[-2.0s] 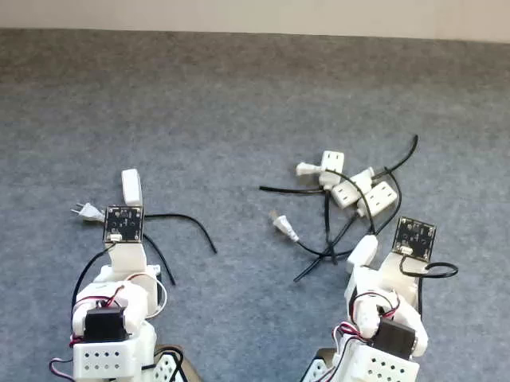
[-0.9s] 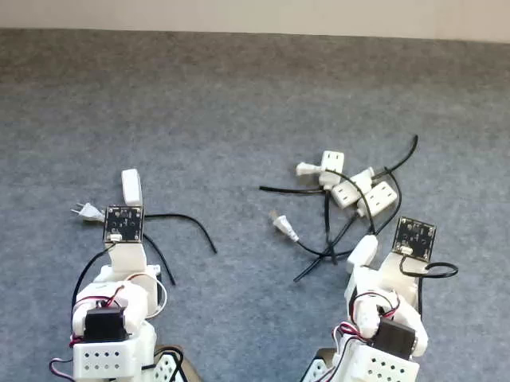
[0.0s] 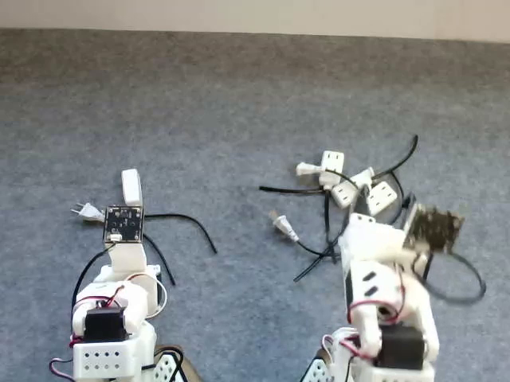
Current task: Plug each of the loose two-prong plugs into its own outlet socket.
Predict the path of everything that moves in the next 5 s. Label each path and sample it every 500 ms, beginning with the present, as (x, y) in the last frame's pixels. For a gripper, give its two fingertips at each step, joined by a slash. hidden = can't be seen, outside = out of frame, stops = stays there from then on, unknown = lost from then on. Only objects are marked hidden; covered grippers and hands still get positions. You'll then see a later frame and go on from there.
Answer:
white outlet socket with black cord: (331, 169) hidden (331, 169) (342, 169) (317, 121) (268, 151) (239, 166) (215, 171) (210, 172) stops
white two-prong plug with black cord: (309, 169) (309, 169) (309, 169) (311, 169) (274, 177) hidden hidden (277, 177) stops
right gripper: (365, 186)/(412, 194) (327, 148)/(369, 151) (320, 165)/(355, 168) (333, 166)/(355, 169) (309, 116)/(331, 121) (258, 149)/(280, 149) (228, 165)/(250, 165) (205, 166)/(230, 166) (210, 142)/(240, 141) (223, 113)/(259, 110) (226, 71)/(286, 60)

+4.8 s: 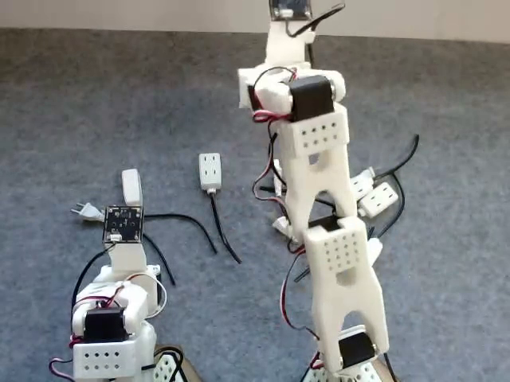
white outlet socket with black cord: (132, 189) (132, 189) (132, 189) (132, 189) (132, 189) (132, 189) (134, 188) (136, 186) (135, 185) hidden (144, 180)
white two-prong plug with black cord: (120, 213) (120, 213) (120, 213) (120, 213) (120, 213) (120, 213) (120, 213) (120, 213) (117, 218) (137, 196) hidden
left gripper: (124, 235)/(131, 235) (124, 235)/(131, 235) (141, 243)/(150, 244) (110, 229)/(124, 220) (80, 215)/(97, 196) (89, 234)/(110, 204) (96, 230)/(119, 200) (104, 223)/(118, 204) (108, 225)/(118, 211) (129, 200)/(140, 190) (165, 225)/(175, 229)
right gripper: (251, 78)/(299, 76) (188, 60)/(267, 36) (410, 65)/(508, 53) (395, 59)/(490, 50) (381, 53)/(472, 48) (362, 63)/(446, 57) (360, 63)/(444, 58) (359, 63)/(443, 58) (359, 63)/(443, 58) (359, 63)/(443, 58) (386, 60)/(472, 58)

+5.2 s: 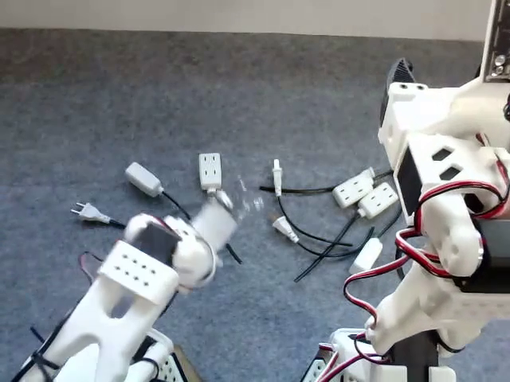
left gripper: (180, 255)/(189, 266) (174, 276)/(183, 287) (183, 272)/(193, 283) (215, 232)/(228, 244) (247, 191)/(262, 204) (266, 167)/(283, 180) (265, 168)/(282, 180) (264, 168)/(281, 180) stops
right gripper: (403, 59)/(491, 57) (403, 59)/(491, 57) (404, 59)/(491, 58) (405, 59)/(492, 58) (406, 60)/(493, 59) (394, 68)/(470, 66) (349, 98)/(397, 92) (249, 161)/(269, 157) (243, 188)/(254, 184) (254, 181)/(263, 178) (263, 169)/(271, 166)

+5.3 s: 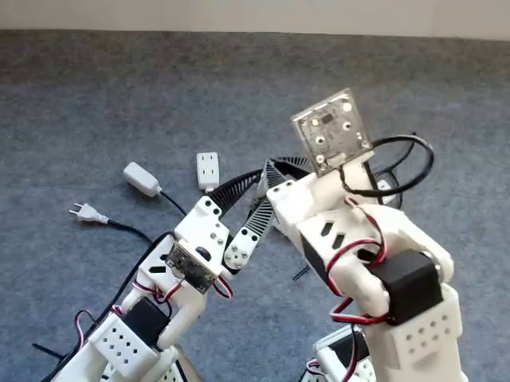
white two-prong plug with black cord: (266, 180) (266, 185) (267, 183) (268, 184) (269, 184) (241, 164) (221, 144) (207, 152) hidden hidden hidden
left gripper: (262, 170)/(277, 181) (264, 175)/(277, 187) (265, 173)/(277, 185) (266, 175)/(278, 186) (266, 176)/(279, 188) (235, 156)/(253, 165) (213, 146)/(230, 150) (200, 148)/(211, 157) (197, 152)/(202, 164) (195, 155)/(198, 169) (187, 158)/(190, 172)
right gripper: (269, 161)/(276, 159) (277, 164)/(285, 161) (277, 161)/(285, 158) (272, 162)/(280, 159) (283, 169)/(291, 166) (332, 179)/(342, 176) (364, 223)/(374, 224) (370, 246)/(380, 248) stops

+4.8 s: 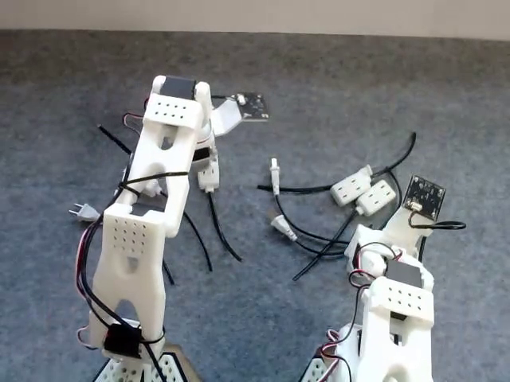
white two-prong plug with black cord: hidden hidden hidden (164, 313) (165, 316) (161, 317) (163, 317) (166, 317) (168, 314) hidden (241, 179)
left gripper: (194, 157)/(197, 170) (176, 161)/(179, 174) (165, 275)/(164, 289) (161, 304)/(160, 318) (161, 308)/(160, 322) (156, 309)/(155, 323) (156, 309)/(155, 322) (157, 309)/(156, 323) (160, 306)/(159, 320) (171, 244)/(173, 257) (223, 184)/(235, 195)

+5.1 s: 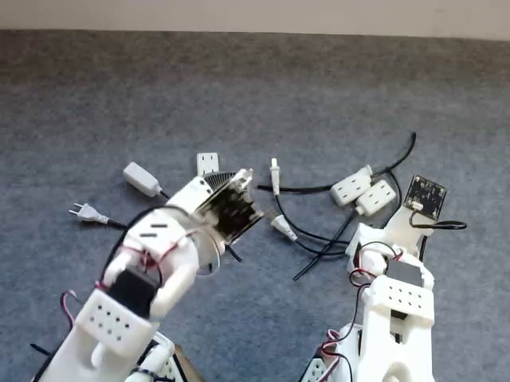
white two-prong plug with black cord: (241, 179) (237, 176) hidden hidden hidden hidden (261, 192) (252, 172) (231, 168) (209, 154) (206, 127)
left gripper: (236, 173)/(249, 184) (231, 170)/(251, 176) (231, 176)/(250, 183) (232, 183)/(250, 189) (232, 189)/(249, 196) (253, 187)/(265, 197) (260, 185)/(269, 193) (242, 173)/(255, 178) (222, 168)/(235, 175) (200, 153)/(214, 161) (194, 123)/(204, 135)
right gripper: (371, 249)/(380, 251) (355, 221)/(367, 221) (311, 214)/(323, 211) (266, 207)/(279, 201) (221, 201)/(235, 191) (255, 176)/(265, 170) (273, 166)/(283, 161) (292, 150)/(302, 145) (331, 198)/(341, 195) (356, 249)/(365, 249) (353, 275)/(363, 275)

